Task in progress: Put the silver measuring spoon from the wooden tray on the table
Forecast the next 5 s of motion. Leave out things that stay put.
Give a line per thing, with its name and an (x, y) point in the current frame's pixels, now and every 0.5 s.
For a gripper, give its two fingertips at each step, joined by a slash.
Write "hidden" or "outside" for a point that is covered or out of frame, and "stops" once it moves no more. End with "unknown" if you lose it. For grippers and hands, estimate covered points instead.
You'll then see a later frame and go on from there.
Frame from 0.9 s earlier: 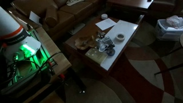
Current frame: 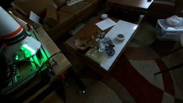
gripper: outside outside (54, 2)/(53, 1) (59, 18)/(59, 16) (61, 26)/(61, 25) (66, 27)/(66, 23) (75, 38)/(73, 35) (76, 41)/(75, 38) (81, 40)/(78, 37) (85, 42)/(82, 39) (86, 45)/(83, 42)

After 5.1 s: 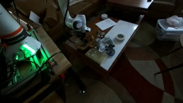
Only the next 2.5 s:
silver measuring spoon: (85, 43) (82, 36) (80, 30) (78, 24) (79, 24) (80, 28)
gripper: (86, 45)/(83, 43) (85, 44)/(83, 42) (80, 34)/(78, 32) (77, 28)/(74, 25) (78, 28)/(76, 26) (80, 29)/(79, 27)

